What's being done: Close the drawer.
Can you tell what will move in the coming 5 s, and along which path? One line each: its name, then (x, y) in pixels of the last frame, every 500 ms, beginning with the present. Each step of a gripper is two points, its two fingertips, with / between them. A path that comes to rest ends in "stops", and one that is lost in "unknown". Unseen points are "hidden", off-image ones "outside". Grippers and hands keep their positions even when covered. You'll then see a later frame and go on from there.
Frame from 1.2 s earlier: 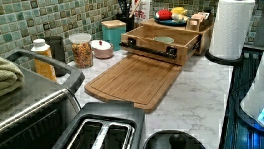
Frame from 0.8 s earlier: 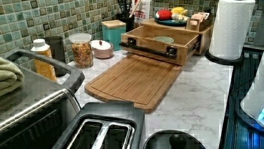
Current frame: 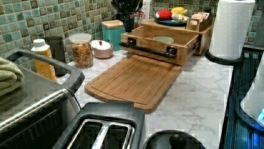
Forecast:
wooden drawer with black handle: (161, 44) (161, 44) (161, 44) (161, 44) (161, 44) (161, 43) (165, 41) (170, 38) (174, 35) stops
black robot gripper: (130, 32)/(127, 31) (123, 48)/(121, 47) (118, 57)/(115, 56) (121, 60)/(119, 59) (130, 57)/(127, 57) (140, 55)/(138, 55) (147, 52)/(144, 51) (153, 48)/(150, 47) (159, 44)/(157, 43) (161, 42)/(159, 42) (161, 42)/(159, 42)

